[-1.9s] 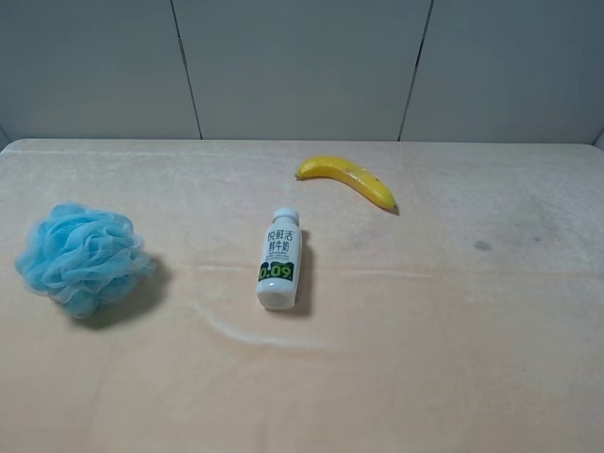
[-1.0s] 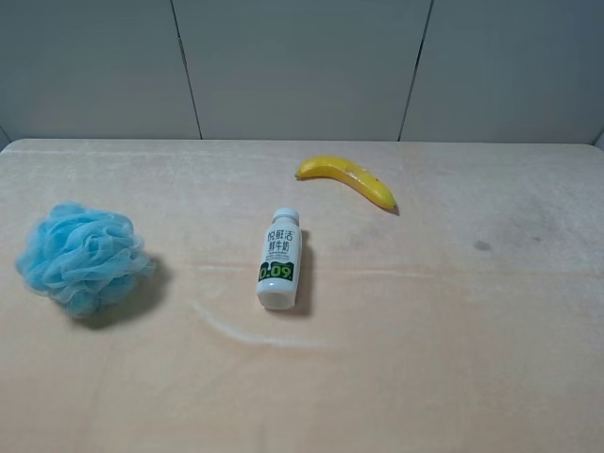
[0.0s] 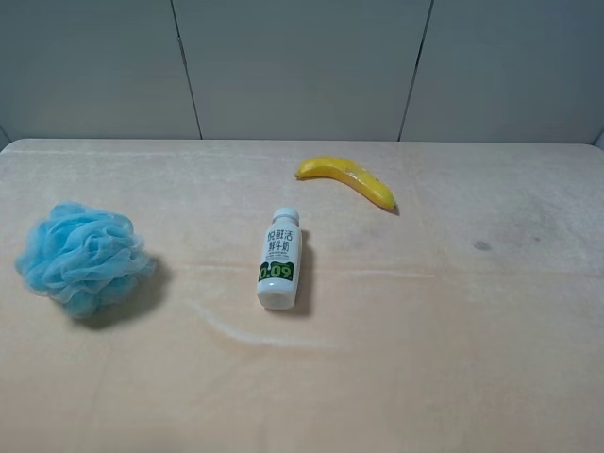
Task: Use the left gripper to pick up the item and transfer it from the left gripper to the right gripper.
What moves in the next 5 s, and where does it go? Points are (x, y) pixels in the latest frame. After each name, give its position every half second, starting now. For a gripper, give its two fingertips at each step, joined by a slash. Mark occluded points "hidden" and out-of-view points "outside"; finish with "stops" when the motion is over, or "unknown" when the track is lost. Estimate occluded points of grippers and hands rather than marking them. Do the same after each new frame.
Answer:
blue bath sponge: (84, 258) (84, 258) (86, 259) (89, 262) (91, 263) (90, 256) (79, 218) (99, 173) (205, 159) (311, 190) (352, 189)
left gripper: outside outside outside outside (128, 262)/(71, 256) (110, 254)/(93, 249) (98, 205)/(86, 201) (114, 149)/(101, 149) (217, 133)/(204, 135) (324, 169)/(313, 167) (361, 163)/(350, 160)

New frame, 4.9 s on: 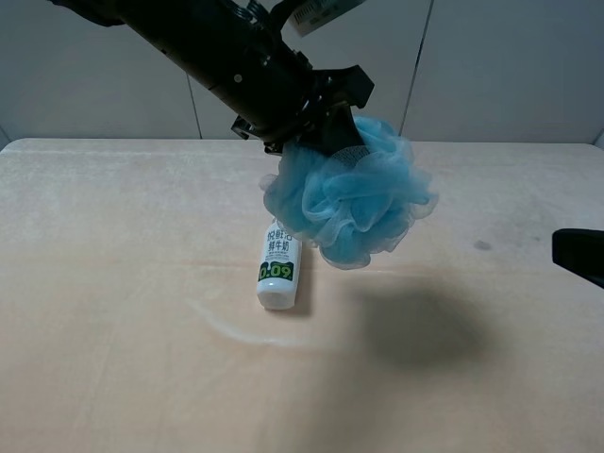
blue bath sponge: (350, 190) (358, 187) (358, 185) (366, 180) (363, 173) (361, 169) (358, 165) stops
left gripper: (359, 164)/(347, 161) (368, 158)/(357, 156) (375, 155)/(364, 152) (390, 147)/(378, 144) (380, 139)/(371, 136) (267, 101)/(288, 91) (155, 62)/(204, 45) (47, 25)/(125, 2) outside outside outside
right gripper: (554, 245)/(602, 175) (446, 228)/(509, 158) (356, 219)/(415, 152) (333, 222)/(375, 162) (338, 201)/(347, 187) (338, 199)/(347, 185) stops

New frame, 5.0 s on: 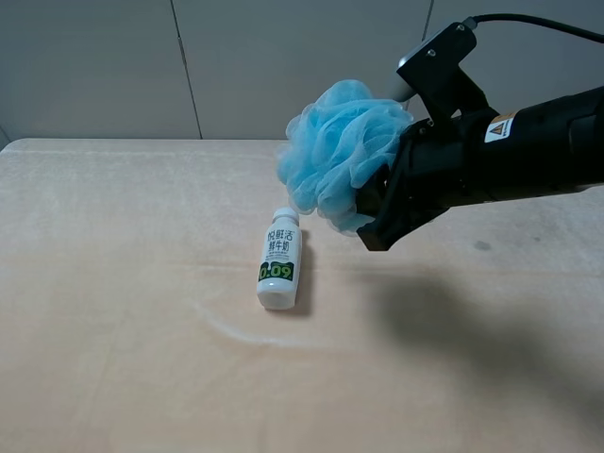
blue bath sponge: (356, 160) (357, 170) (367, 184) (466, 182) (500, 204) (501, 233) (477, 255) (475, 258) (479, 260) (483, 262) (485, 263)
right gripper: (338, 194)/(346, 182) (341, 204)/(348, 191) (351, 215)/(358, 202) (452, 218)/(453, 203) (486, 236)/(485, 222) (489, 260)/(487, 247) (462, 279)/(475, 262) (467, 267)/(504, 246) (497, 237)/(542, 221) (528, 207)/(581, 195) (546, 189)/(602, 179)

